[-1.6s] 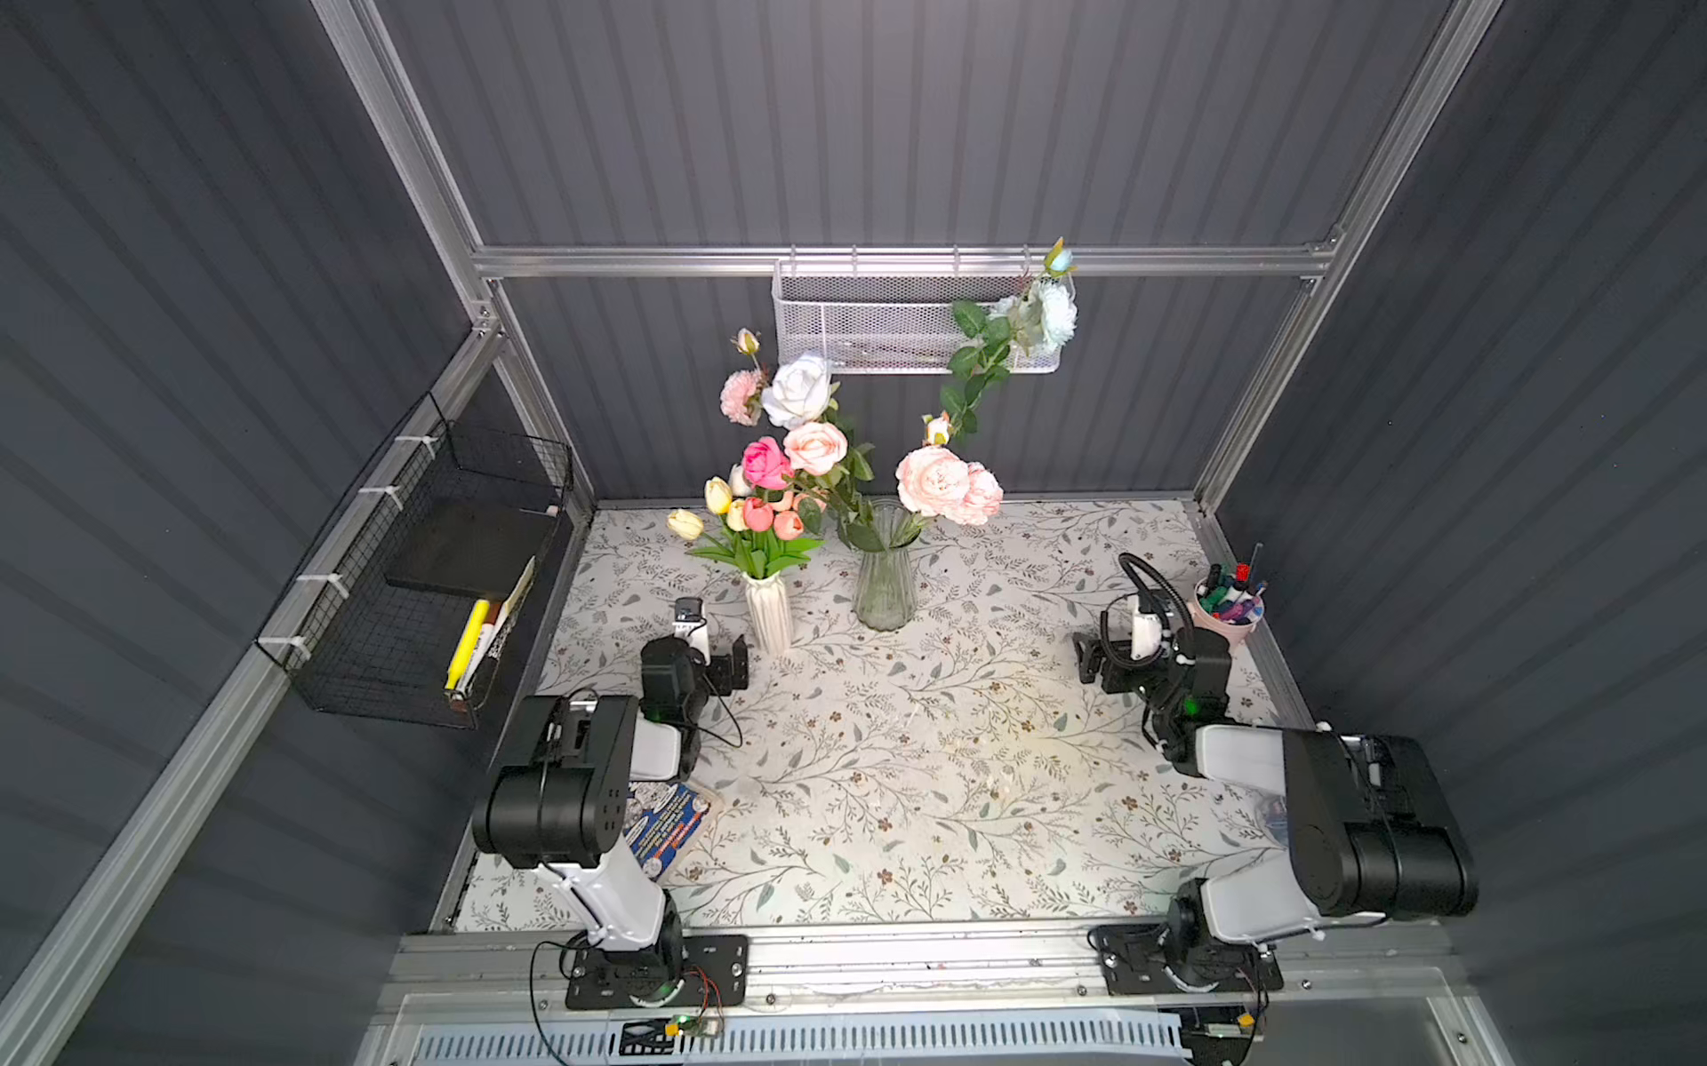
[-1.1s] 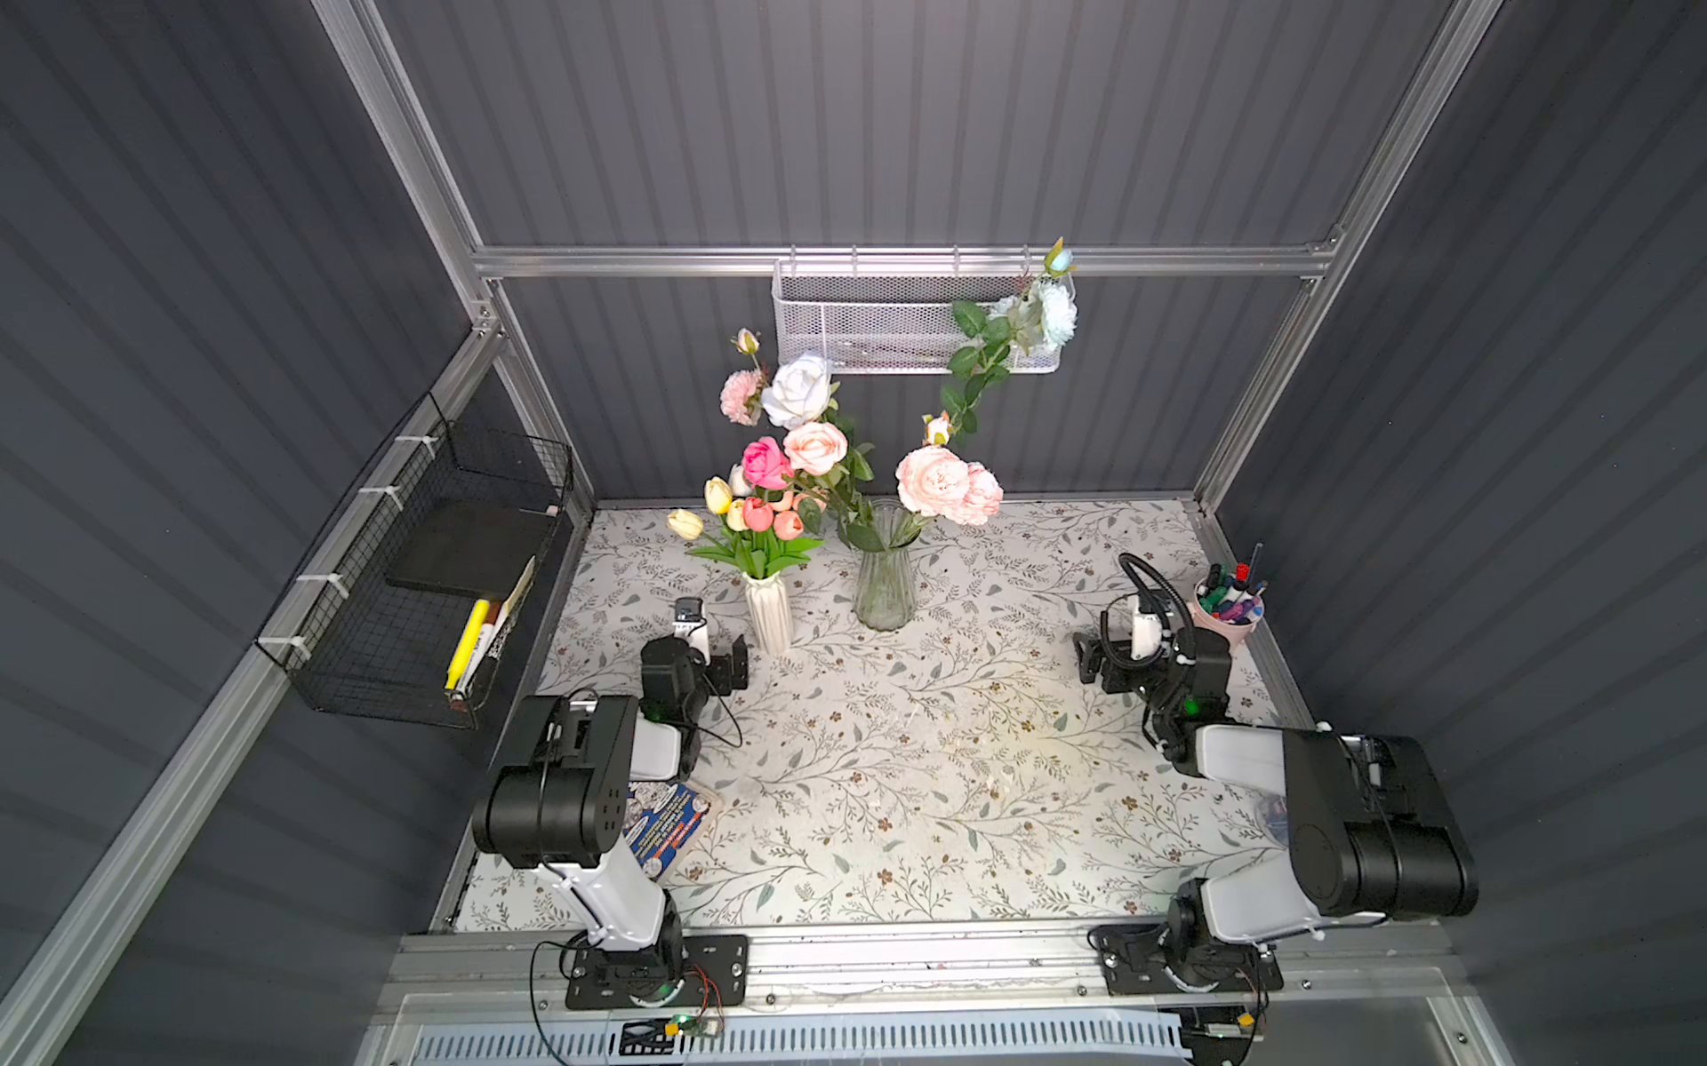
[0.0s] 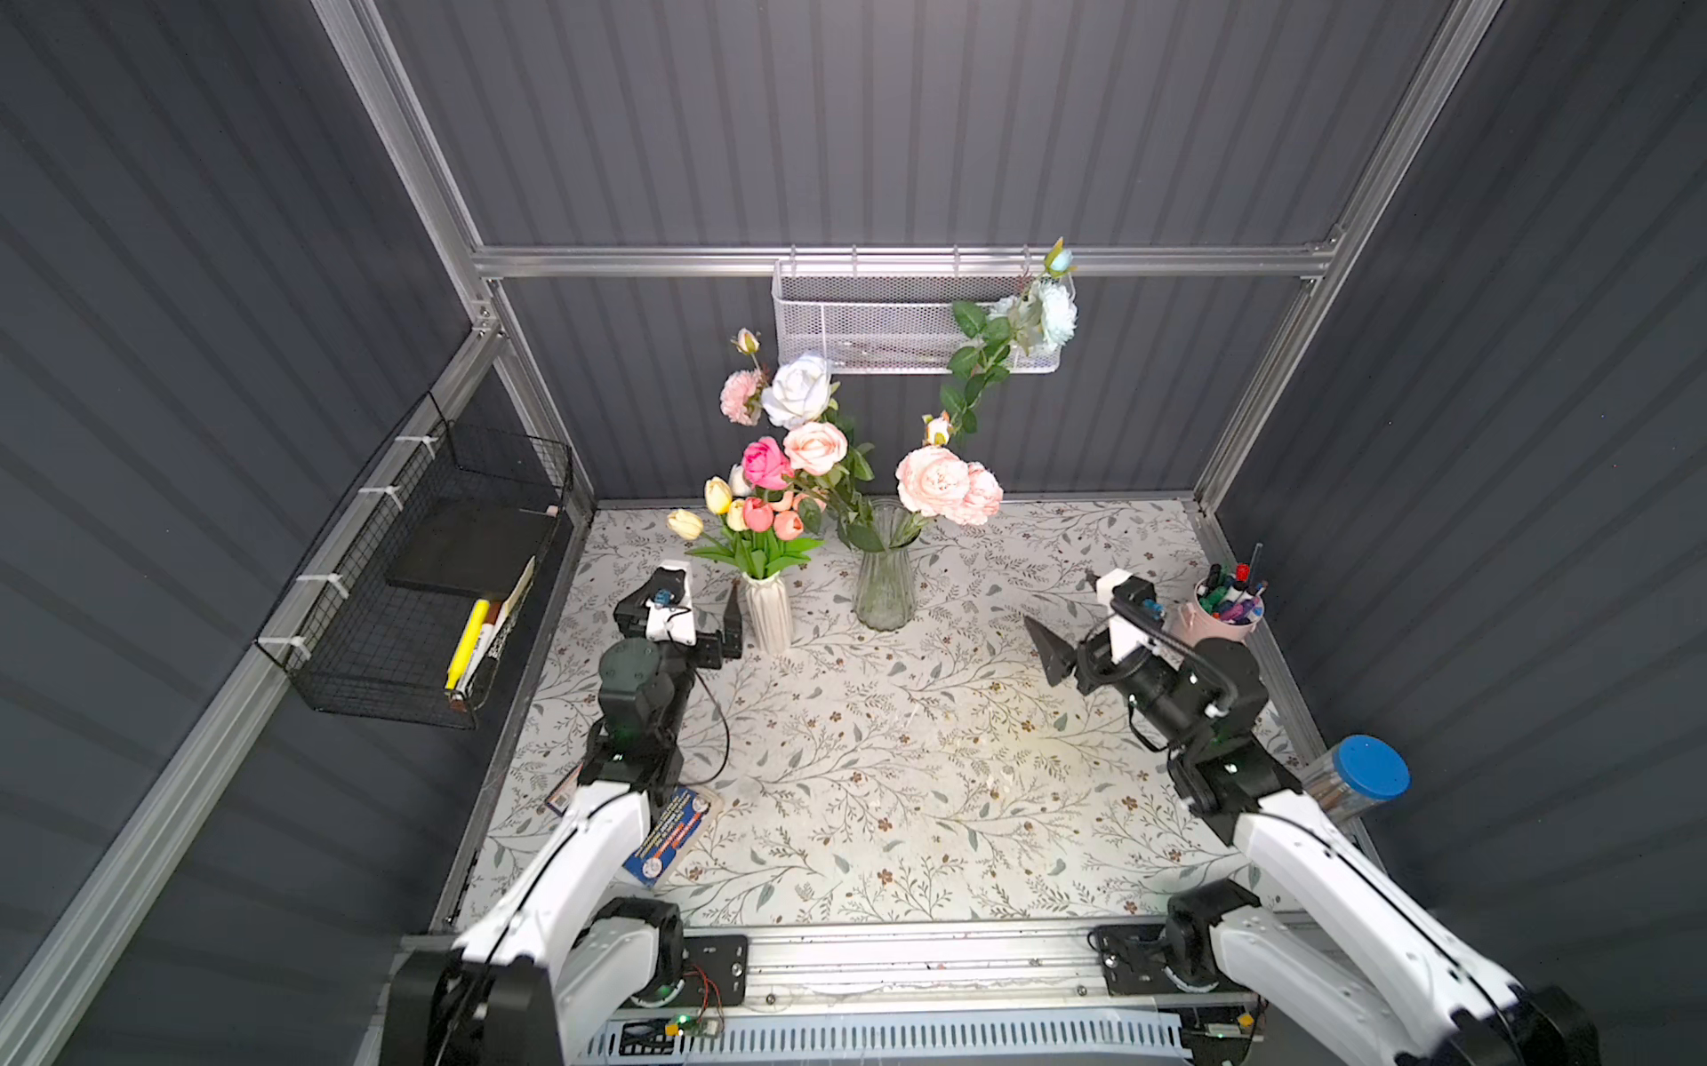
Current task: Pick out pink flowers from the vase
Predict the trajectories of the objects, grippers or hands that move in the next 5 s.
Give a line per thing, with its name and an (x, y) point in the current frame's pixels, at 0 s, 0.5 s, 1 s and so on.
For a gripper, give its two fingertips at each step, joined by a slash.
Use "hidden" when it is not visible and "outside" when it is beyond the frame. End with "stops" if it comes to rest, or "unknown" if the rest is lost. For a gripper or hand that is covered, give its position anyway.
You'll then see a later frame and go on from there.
pale pink peony stem: (939, 493) (939, 493) (939, 493) (938, 492) (936, 488) (938, 488) (936, 484) (932, 480) (932, 473) (950, 439) (994, 384)
robot's left gripper: (660, 578)/(734, 588) (693, 571)/(770, 596) (752, 603)/(814, 634) (762, 628)/(822, 669) (747, 631)/(812, 673) stops
robot's right gripper: (1031, 616)/(1090, 578) (1034, 619)/(1096, 575) (939, 604)/(976, 570) (888, 553)/(916, 532) (890, 514)/(918, 499) (901, 509)/(927, 498) (903, 484)/(925, 476) (901, 495)/(904, 494) (904, 493)/(905, 492) (916, 450)/(917, 449) (966, 369)/(967, 368)

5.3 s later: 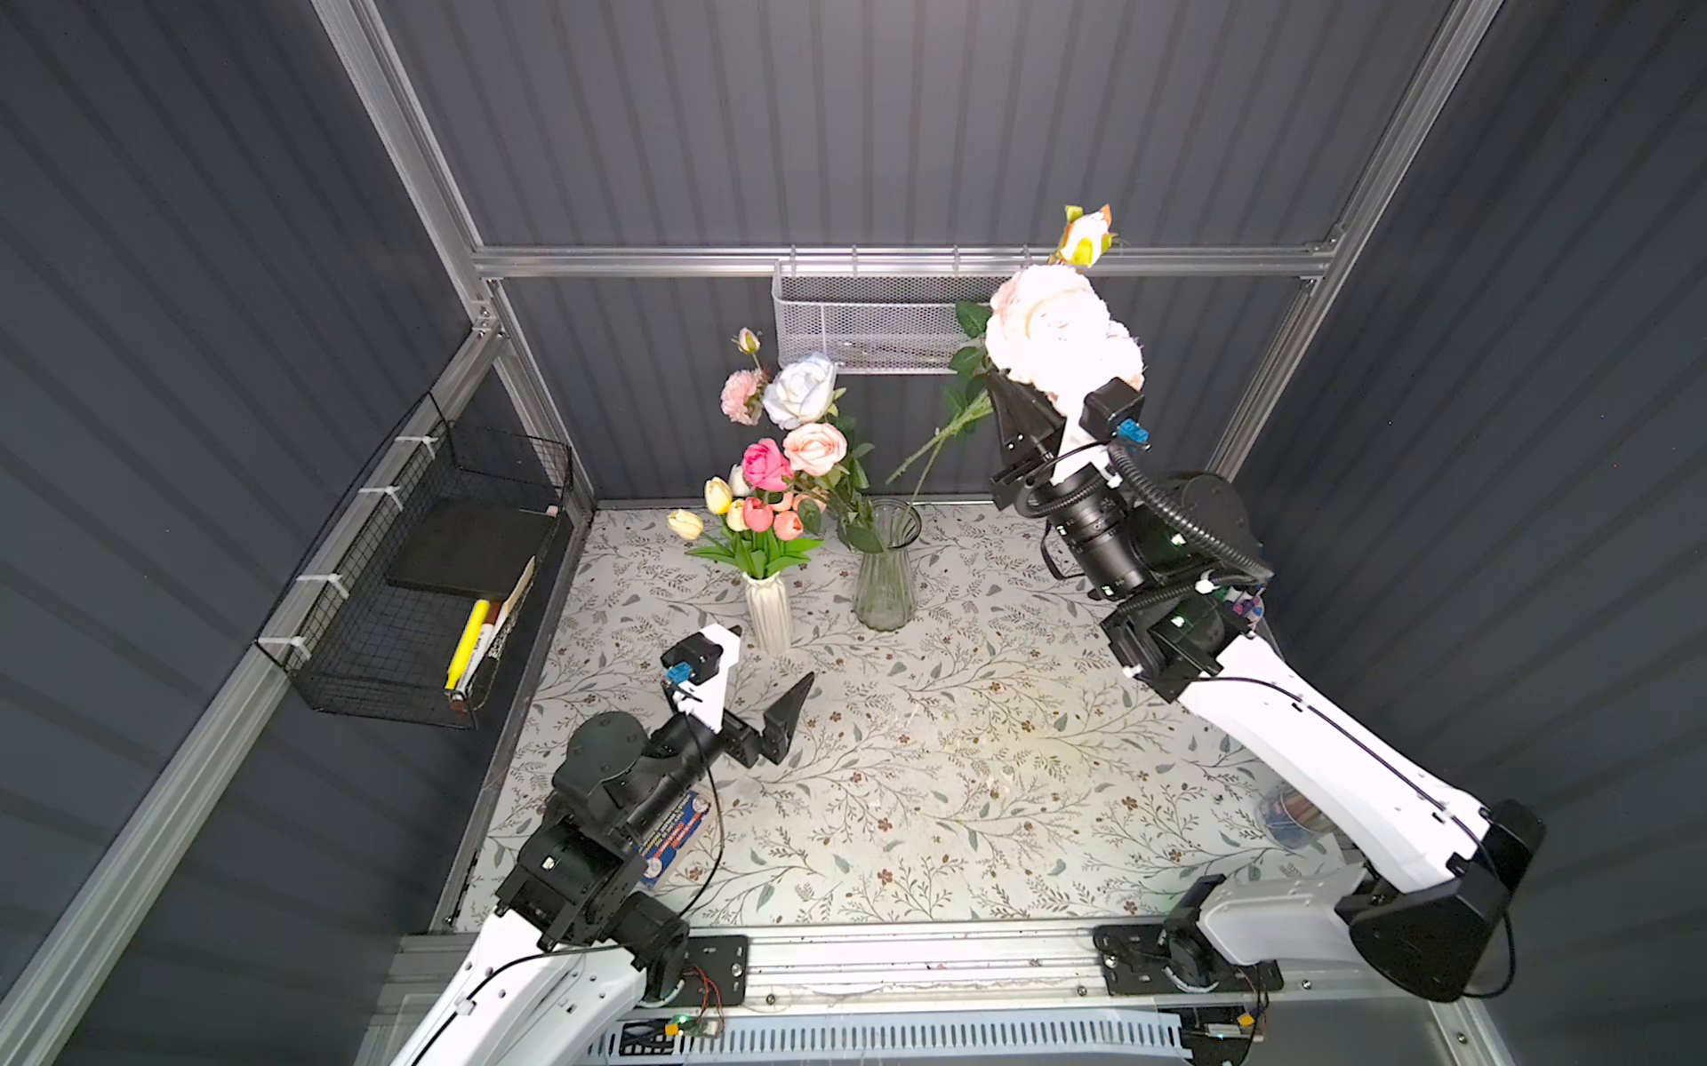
pale pink peony stem: (1029, 360) (1151, 385) (1151, 482) (1087, 551) (1050, 576) (1026, 585) (1038, 586) (1054, 586) stops
robot's left gripper: (743, 631)/(811, 674) (746, 630)/(813, 673) (747, 630)/(815, 673) (747, 630)/(816, 675) (761, 635)/(826, 680) (775, 640)/(837, 685) (778, 640)/(839, 686) (776, 640)/(838, 686) (774, 640)/(836, 685) (779, 637)/(840, 682) (756, 635)/(822, 679)
robot's right gripper: (991, 369)/(992, 368) (1112, 386)/(1113, 385) (1161, 481)/(1162, 481) (1090, 518)/(1091, 518) (1048, 546)/(1048, 546) (1013, 562)/(1013, 562) (1014, 556)/(1015, 557) (1025, 525)/(1072, 521) (1033, 549)/(1073, 553) (1011, 593)/(1052, 586) (930, 595)/(949, 554)

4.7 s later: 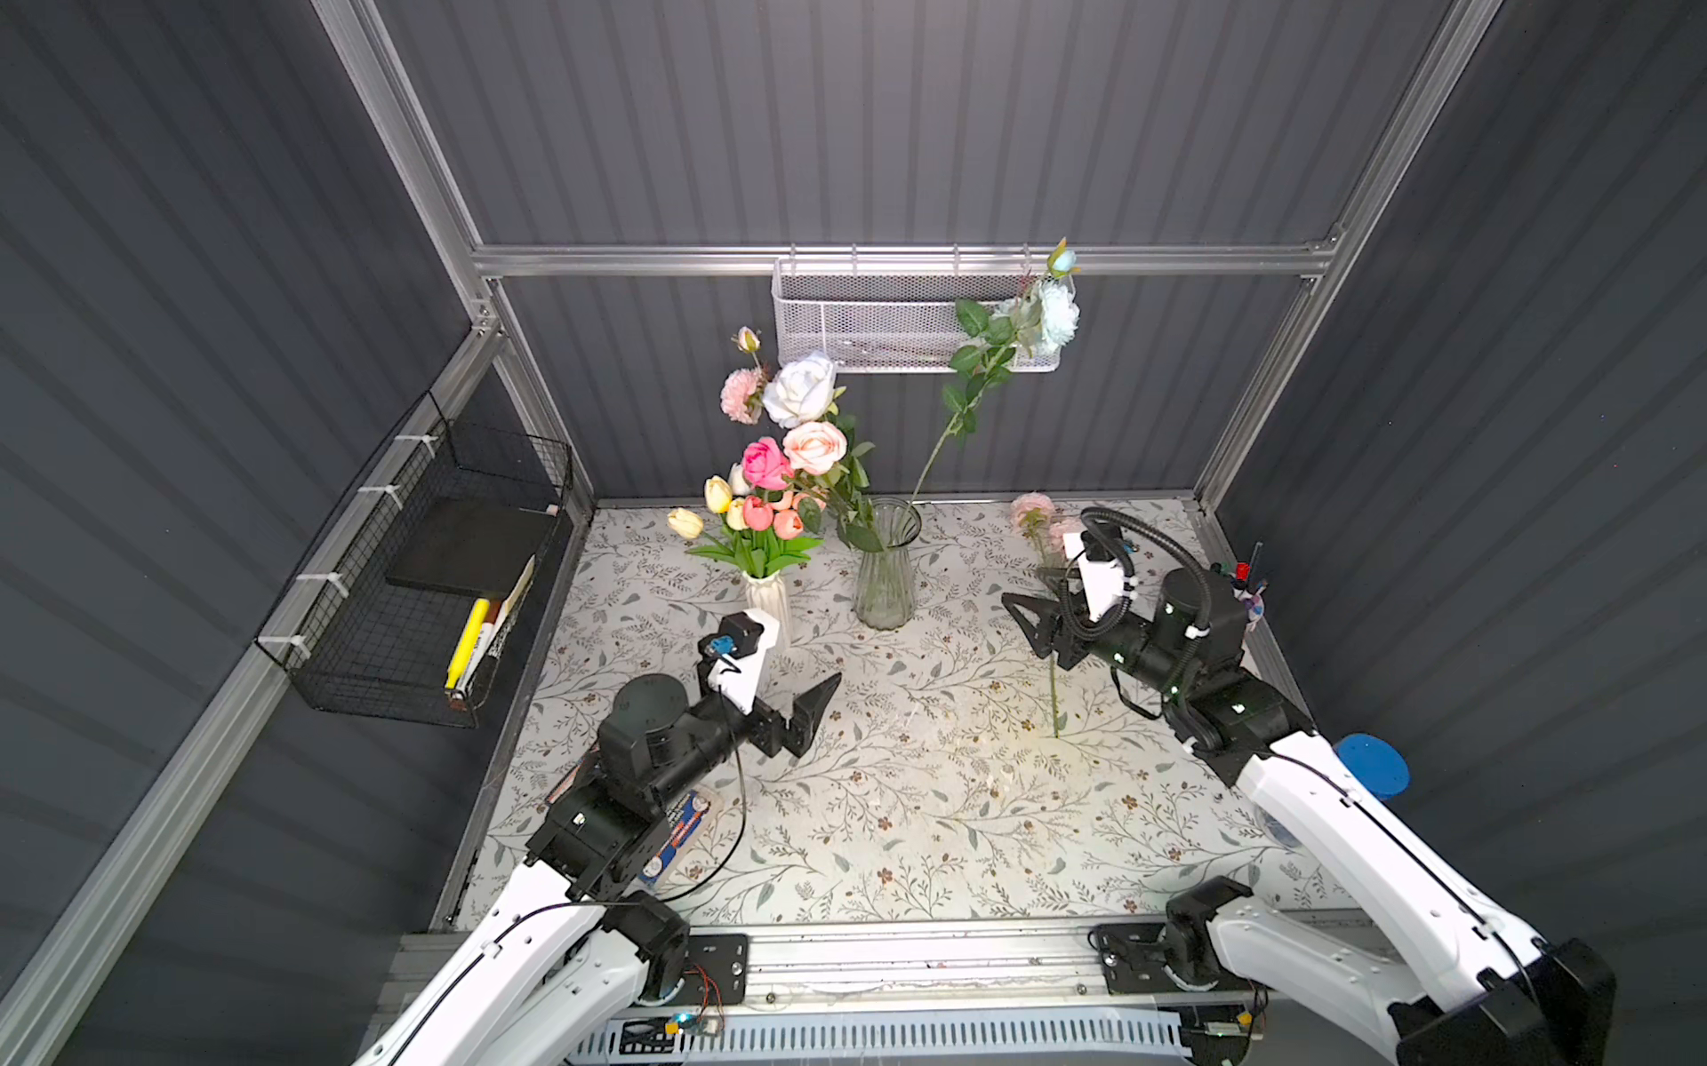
robot's right gripper: (1004, 596)/(1037, 573) (868, 575)/(884, 531) (809, 548)/(824, 514) (814, 514)/(831, 488) (827, 499)/(845, 477) (830, 506)/(843, 491) (840, 493)/(840, 492) (844, 475)/(845, 475) (854, 469)/(865, 458) (857, 491)/(862, 485) (833, 497)/(842, 480)

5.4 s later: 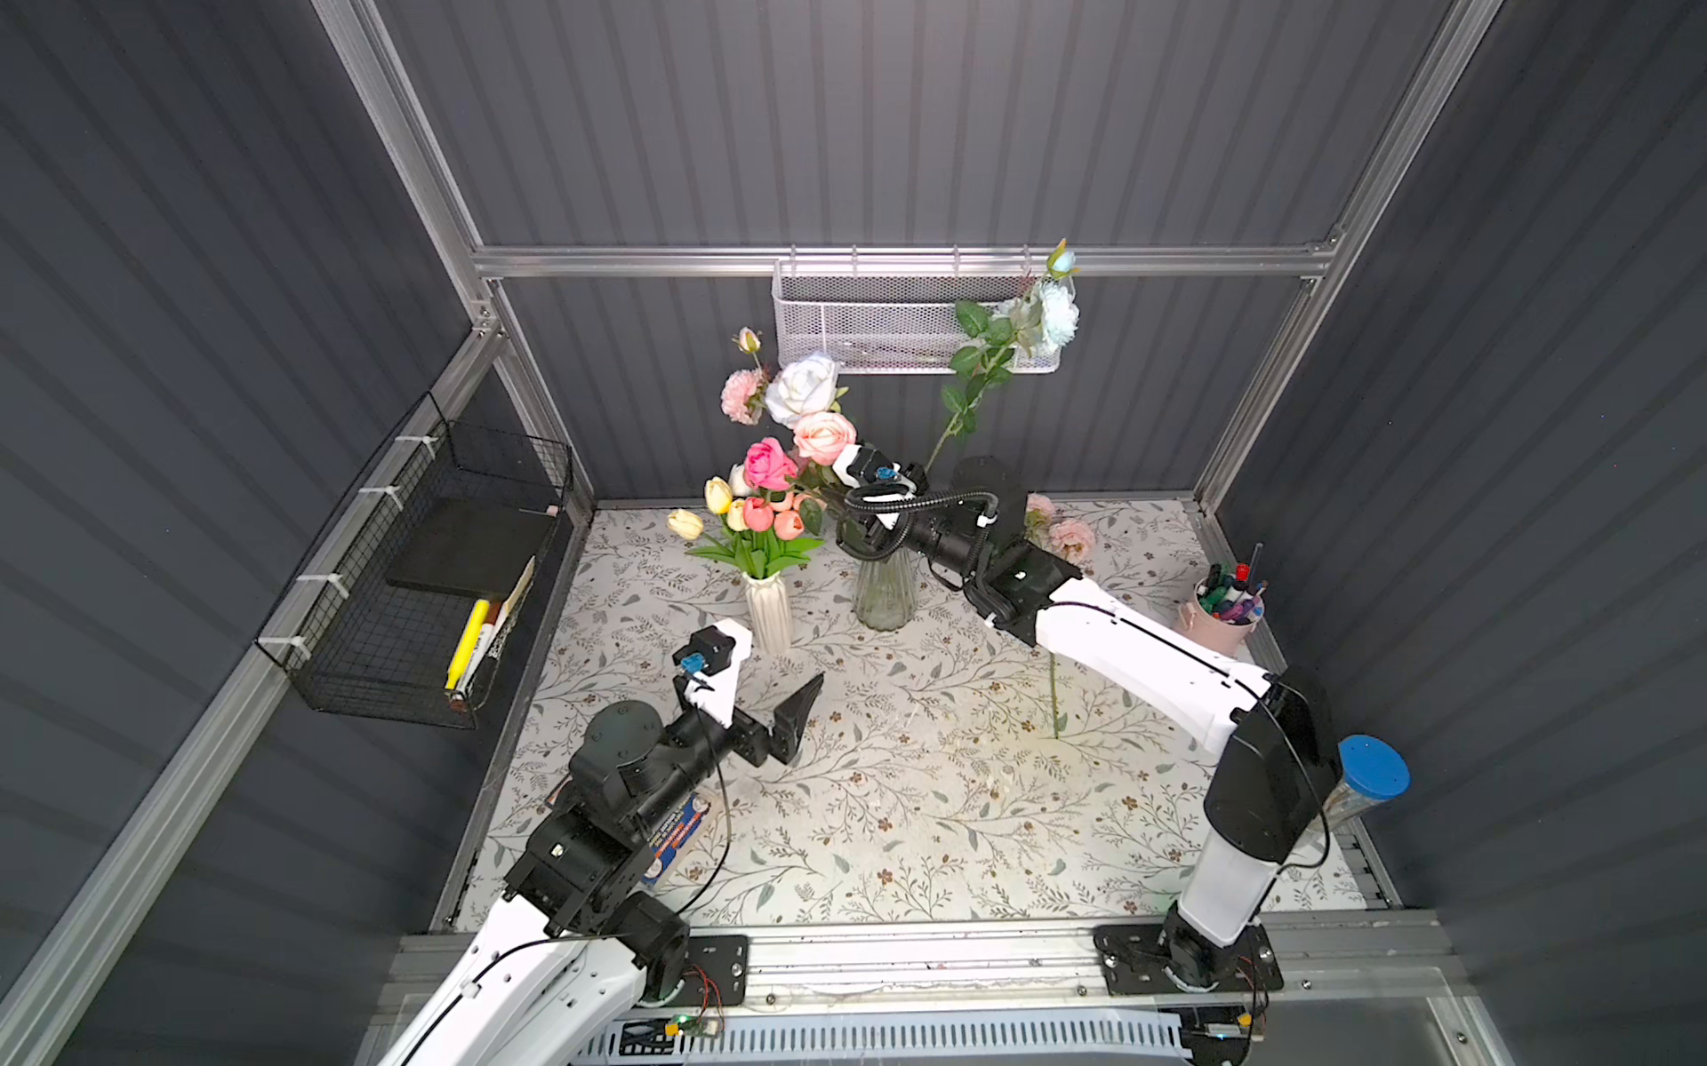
peach-pink rose stem: (845, 485) (845, 485) (842, 483) (844, 469) (859, 447) (871, 445) (876, 449) (882, 426) (886, 415) (890, 412) (915, 385)
hot pink rose stem: (803, 493) (803, 493) (803, 491) (809, 475) (825, 452) (839, 462) (846, 471) (849, 457) (855, 448) (866, 446) (892, 436)
robot's left gripper: (754, 635)/(821, 677) (755, 635)/(821, 678) (755, 635)/(821, 678) (754, 635)/(821, 678) (754, 635)/(821, 678) (758, 636)/(823, 681) (763, 634)/(828, 677) (784, 583)/(851, 622) (799, 552)/(862, 588) (861, 478)/(881, 489) (859, 478)/(883, 492)
robot's right gripper: (822, 489)/(833, 471) (830, 482)/(842, 465) (818, 470)/(830, 453) (825, 457)/(826, 455) (837, 420)/(839, 418) (852, 426)/(860, 419) (859, 423)/(860, 422) (872, 382)/(873, 380) (873, 370)/(874, 369) (873, 385)/(874, 383) (920, 323)/(922, 321)

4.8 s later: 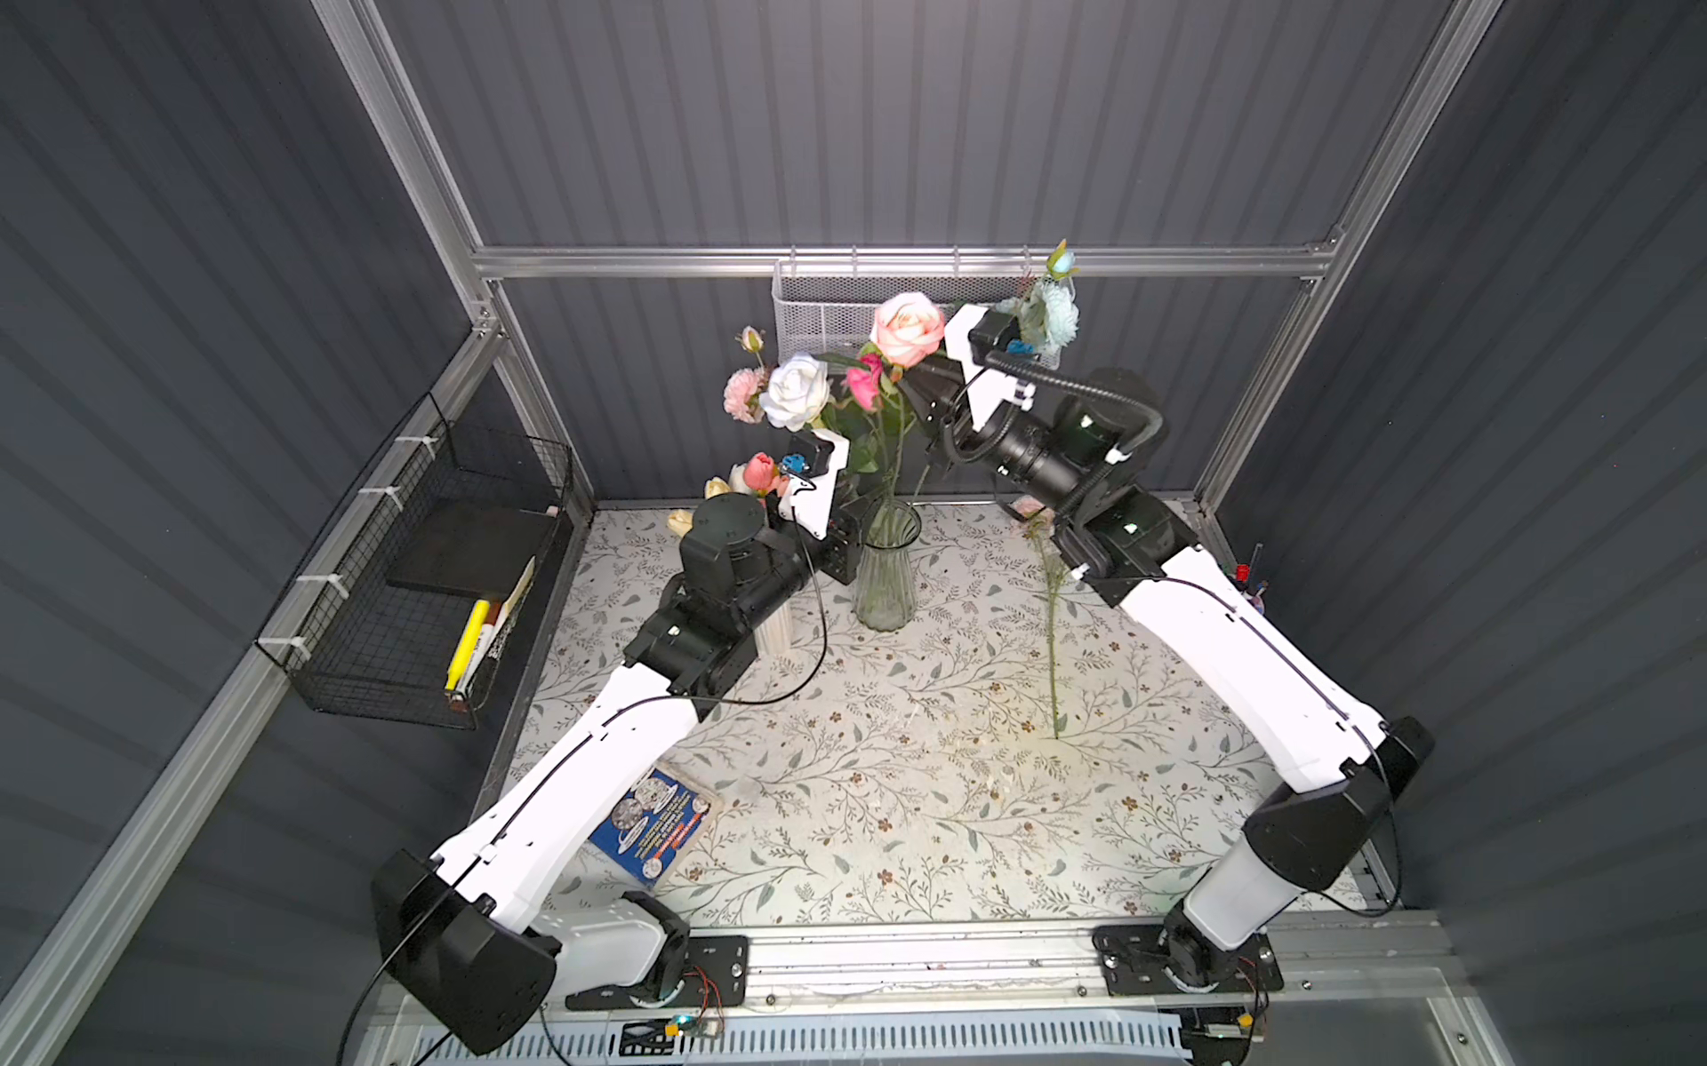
peach-pink rose stem: (896, 402) (944, 360) (1062, 352) (1072, 448) (1067, 454) (1043, 437) (1016, 416) (1016, 408) (1094, 450) (1071, 510) (1027, 552)
hot pink rose stem: (872, 442) (923, 426) stops
robot's left gripper: (858, 478)/(882, 491) (860, 475)/(892, 494) (864, 411)/(910, 462) (934, 487)/(955, 548) (986, 555)/(990, 601) (986, 595)/(987, 597) (990, 571)/(990, 573) (995, 575)/(995, 576) (960, 584)/(981, 639) (875, 620)/(913, 675) (863, 636)/(902, 690)
robot's right gripper: (888, 360)/(890, 358) (934, 317)/(936, 315) (1059, 314)/(1060, 312) (1070, 411)/(1071, 408) (1067, 423)/(1068, 421) (1058, 461)/(1087, 414) (1022, 543)/(1044, 508) (975, 516)/(977, 513) (1045, 518)/(1046, 517) (1069, 540)/(1070, 540) (1016, 568)/(1017, 568)

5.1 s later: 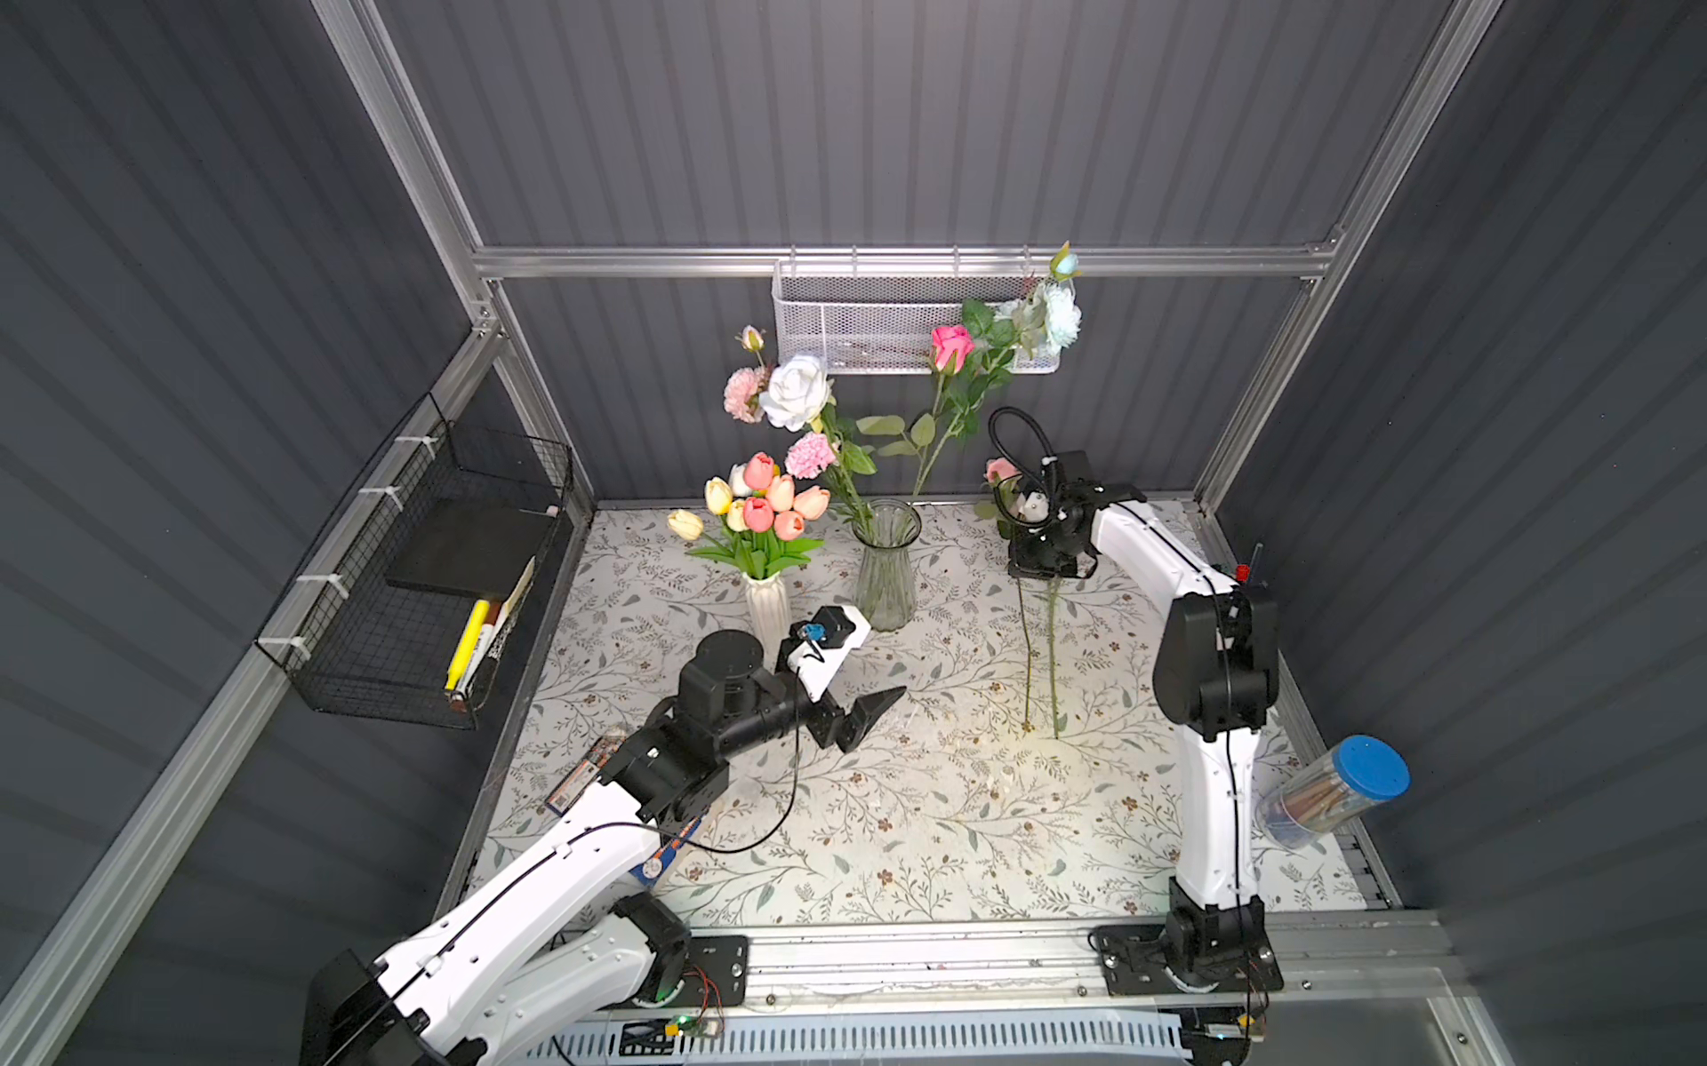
pale pink peony stem: (1054, 586) (1054, 586) (1063, 588) (1091, 589) (1110, 589) stops
peach-pink rose stem: (1019, 560) (1021, 577) (1031, 586) (1062, 586) stops
robot's left gripper: (862, 634)/(902, 688) (864, 630)/(905, 685) (865, 632)/(906, 686) (867, 634)/(908, 687) (868, 635)/(909, 688) (868, 635)/(908, 688) (848, 626)/(894, 677) (840, 623)/(888, 674) (838, 622)/(887, 673) (792, 603)/(853, 643) (765, 599)/(830, 631)
robot's right gripper: (1011, 572)/(1012, 572) (1015, 602)/(1025, 602) (1033, 603)/(1045, 603) (1064, 606)/(1071, 606) (1064, 598)/(1085, 602) (1066, 565)/(1092, 571) (974, 506)/(998, 496) (925, 480)/(949, 462) (911, 477)/(934, 459) (902, 475)/(924, 458) (894, 481)/(912, 469)

